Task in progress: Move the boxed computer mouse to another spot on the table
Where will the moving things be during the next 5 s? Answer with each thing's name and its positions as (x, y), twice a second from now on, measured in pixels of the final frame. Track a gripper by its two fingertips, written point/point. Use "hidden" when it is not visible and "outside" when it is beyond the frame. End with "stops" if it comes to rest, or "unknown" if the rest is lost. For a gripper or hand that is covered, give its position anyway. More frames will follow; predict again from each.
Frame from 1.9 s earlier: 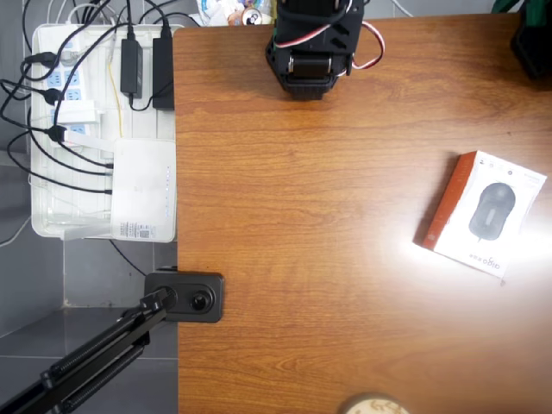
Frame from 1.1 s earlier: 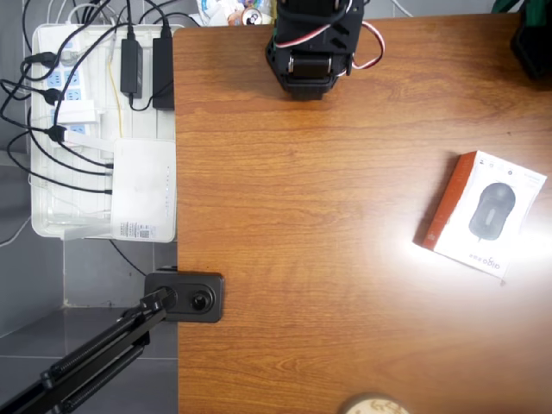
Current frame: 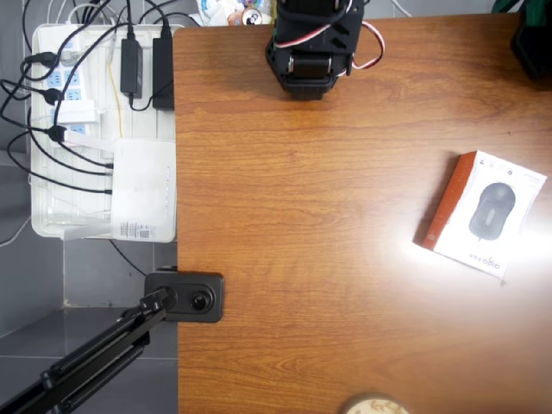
boxed computer mouse: (483, 213) (483, 213) (483, 213) (483, 213) (483, 213) (483, 213) (483, 213) (483, 213) (490, 229) (498, 244) (336, 240)
black robot gripper: (308, 88)/(307, 96) (308, 88)/(307, 96) (308, 88)/(307, 96) (308, 88)/(307, 96) outside outside (442, 198)/(549, 223) (438, 196)/(539, 235) (445, 213)/(535, 245) (452, 229)/(530, 256) (321, 211)/(346, 264)

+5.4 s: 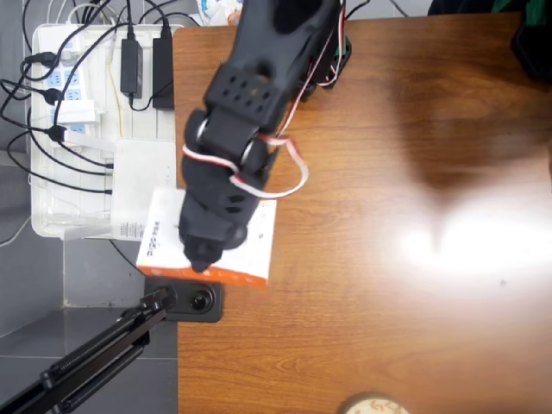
boxed computer mouse: (207, 236) (231, 238) (241, 239) (242, 242) stops
black robot gripper: (216, 196)/(199, 270) (236, 201)/(224, 272) (247, 222)/(231, 289) (252, 252)/(225, 316) (257, 283)/(218, 342) (277, 195)/(255, 231) (298, 107)/(293, 120) (302, 90)/(300, 97) stops

